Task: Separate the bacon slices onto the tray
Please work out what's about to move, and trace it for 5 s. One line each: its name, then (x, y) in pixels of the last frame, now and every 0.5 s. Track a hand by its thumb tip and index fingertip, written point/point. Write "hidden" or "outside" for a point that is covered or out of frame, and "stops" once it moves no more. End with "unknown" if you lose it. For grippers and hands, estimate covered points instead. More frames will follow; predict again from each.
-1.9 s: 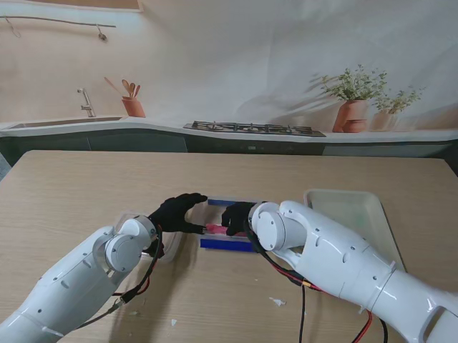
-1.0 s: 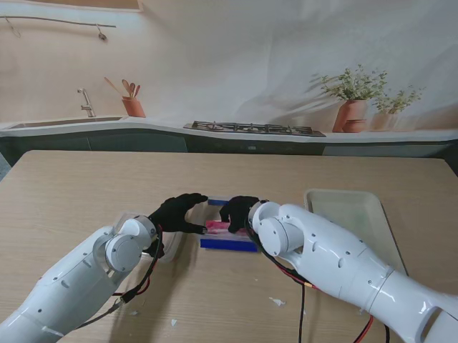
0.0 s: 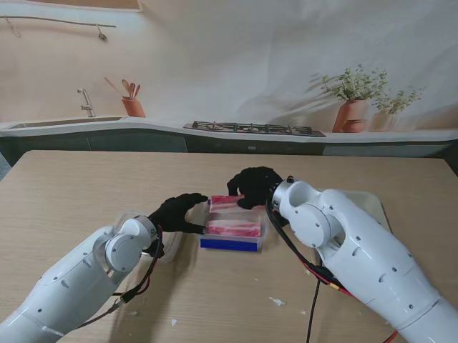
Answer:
pink bacon slice: (238, 204) (291, 197) (332, 193) (334, 197) (336, 199) (336, 201) (336, 203) (336, 206) (337, 212) (337, 218) (338, 222)
right: (240, 204)/(233, 194) (290, 199)/(283, 190) (329, 196)/(322, 187) (331, 201)/(324, 192) (333, 202)/(326, 192) (332, 203)/(326, 193) (332, 204)/(325, 194) (330, 207)/(323, 193) (323, 207)/(316, 188) (309, 200)/(302, 179) (294, 196)/(286, 175)

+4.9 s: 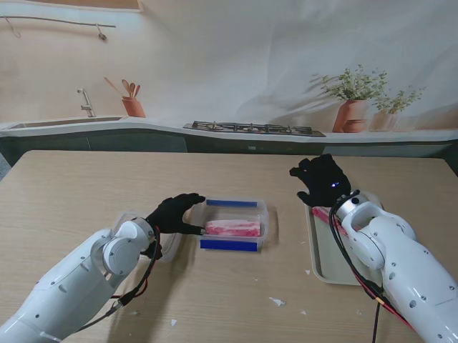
right: (298, 194)/(291, 173) (271, 201)/(265, 185) (244, 208)/(239, 198) (228, 214)/(225, 209) (229, 219)/(224, 214) (228, 222)/(224, 216) (229, 225)/(224, 219) stops

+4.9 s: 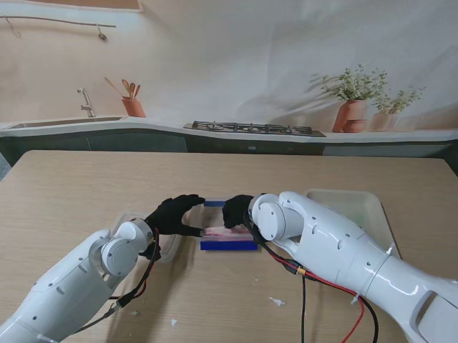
pink bacon slice: (232, 232) (231, 232) (231, 232) (231, 232) (231, 231) (231, 231) (233, 227) (236, 213) (263, 202) (311, 206) (340, 224)
right: (228, 227)/(225, 222) (224, 226)/(222, 221) (223, 227)/(222, 222) (224, 229)/(221, 222) (227, 232)/(223, 223) (231, 234)/(223, 224) (233, 229)/(224, 218) (238, 213)/(229, 202) (265, 201)/(255, 190) (313, 206)/(302, 196) (343, 225)/(330, 213)

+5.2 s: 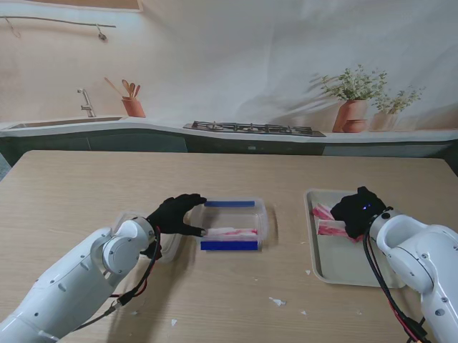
pink bacon slice: (346, 229) (337, 241) (330, 245) (332, 248) (336, 254) (336, 254) (336, 254) (336, 254) (336, 254) hidden hidden
right: (348, 231)/(336, 219) (340, 243)/(329, 229) (333, 248)/(325, 229) (331, 247)/(325, 227) (323, 238)/(321, 215) (294, 220)/(288, 200) (254, 213)/(248, 197) (240, 213)/(234, 202) (230, 216)/(226, 208) (227, 223)/(224, 215) (225, 229)/(223, 222)

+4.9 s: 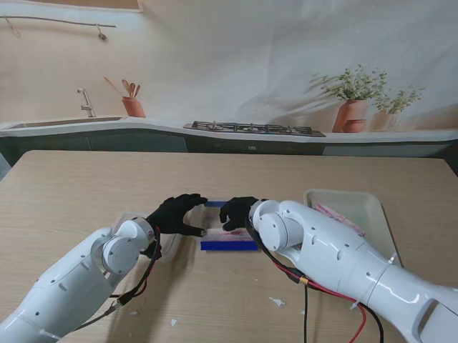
pink bacon slice: (231, 234) (231, 234) (231, 234) (231, 234) (231, 234) (231, 234) (231, 234) (231, 233) (231, 229) (244, 219) (264, 205)
right: (225, 228)/(223, 221) (225, 233)/(223, 226) (225, 231)/(223, 224) (227, 232)/(224, 224) (230, 235)/(225, 226) (233, 236)/(226, 227) (235, 235)/(226, 226) (235, 235)/(225, 225) (235, 230)/(225, 221) (248, 219)/(238, 209) (268, 205)/(258, 194)

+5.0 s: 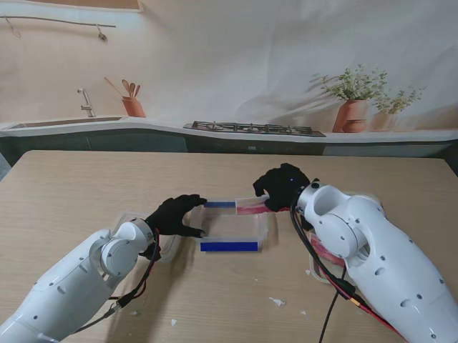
pink bacon slice: (264, 205) (314, 202) (336, 210) (344, 224) (342, 231) stops
right: (268, 205)/(258, 194) (317, 206)/(310, 193) (339, 216)/(334, 203) (346, 233)/(343, 219) (345, 237)/(340, 223) (344, 239)/(340, 224) (342, 239)/(339, 223) (339, 241)/(339, 221) (335, 240)/(339, 218) (337, 235)/(343, 211) (335, 229)/(343, 204)

